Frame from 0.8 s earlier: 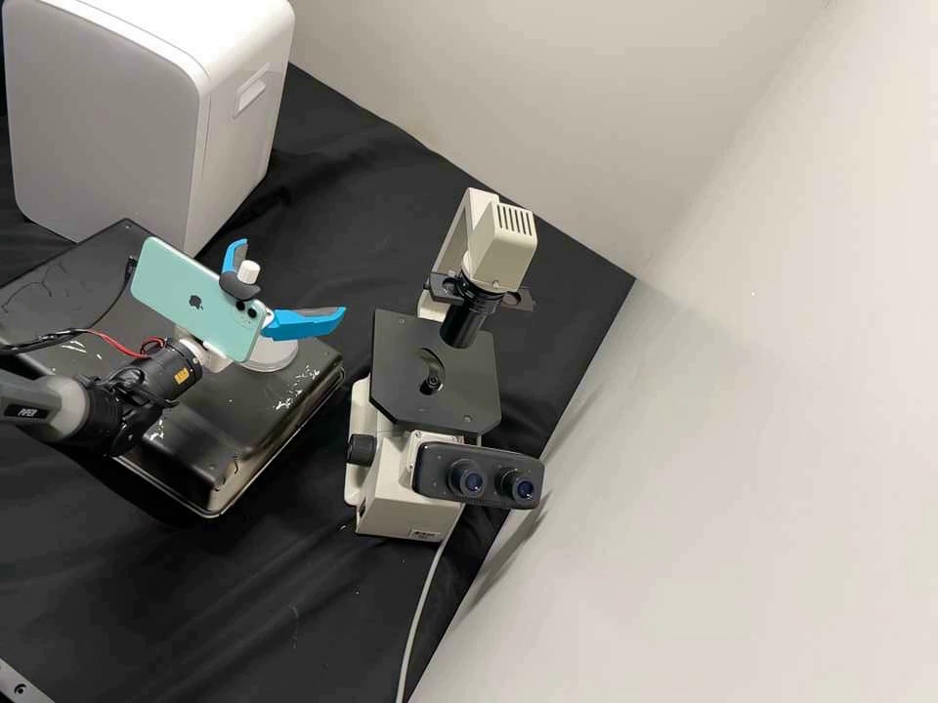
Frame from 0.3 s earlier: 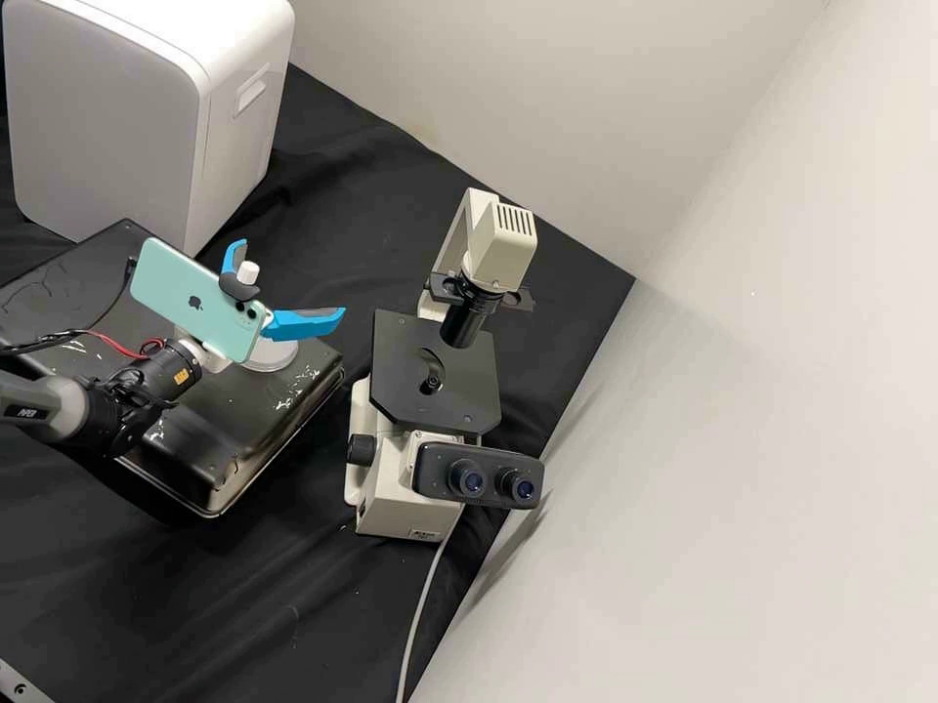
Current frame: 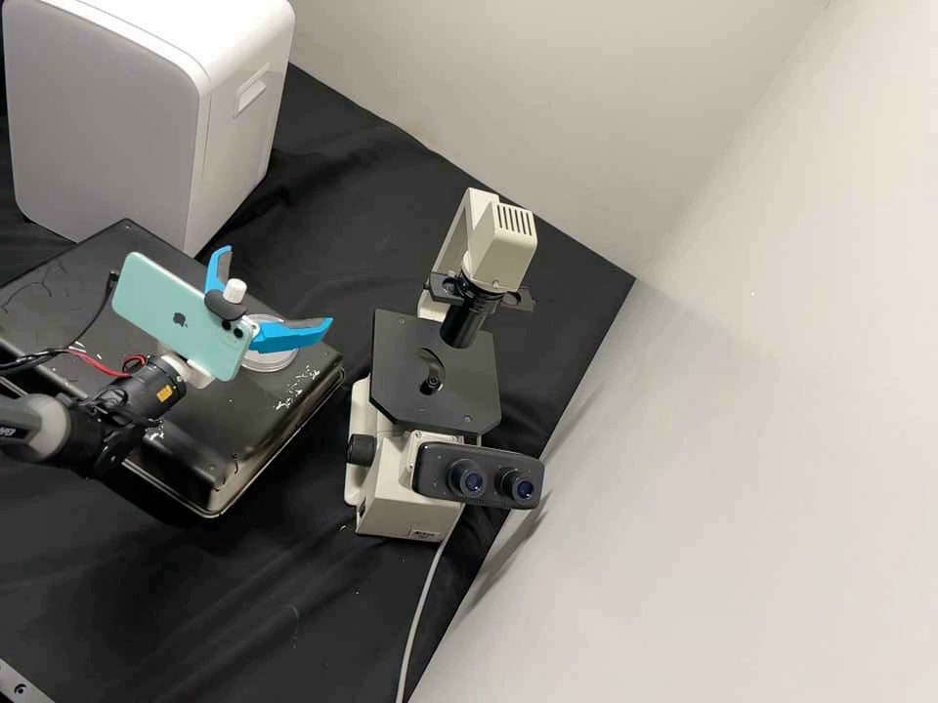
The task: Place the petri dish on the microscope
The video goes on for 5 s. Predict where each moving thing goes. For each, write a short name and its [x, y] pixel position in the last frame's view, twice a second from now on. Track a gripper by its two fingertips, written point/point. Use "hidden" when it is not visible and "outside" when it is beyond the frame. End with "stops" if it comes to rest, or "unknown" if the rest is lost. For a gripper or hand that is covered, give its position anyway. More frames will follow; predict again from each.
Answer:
clear petri dish: [264, 343] [264, 343] [264, 343] [264, 343] [264, 343] [271, 344] [278, 345] [284, 349] [291, 352] [293, 353] [296, 342]
blue two-finger gripper: [230, 248]/[331, 319] [203, 260]/[308, 330] [213, 275]/[314, 344] [222, 289]/[321, 359] [232, 303]/[327, 372] [242, 304]/[331, 370] [251, 305]/[335, 368] [262, 308]/[336, 367] [274, 312]/[336, 366] [278, 313]/[337, 366] [279, 302]/[339, 356]

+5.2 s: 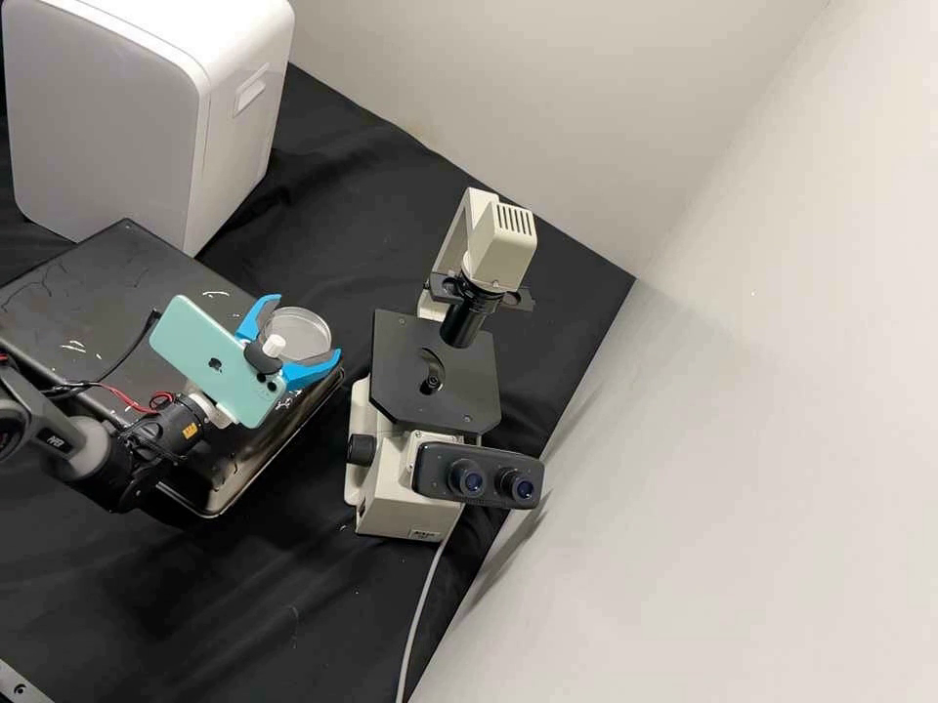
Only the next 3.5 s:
clear petri dish: [298, 335] [307, 330] [316, 325] [354, 340] [387, 355] [416, 363] [427, 362] [434, 361]
blue two-finger gripper: [280, 296]/[340, 350] [290, 289]/[350, 346] [300, 281]/[360, 341] [342, 297]/[396, 357] [377, 312]/[428, 373] [408, 320]/[455, 382] [419, 320]/[466, 381] [425, 319]/[472, 378]

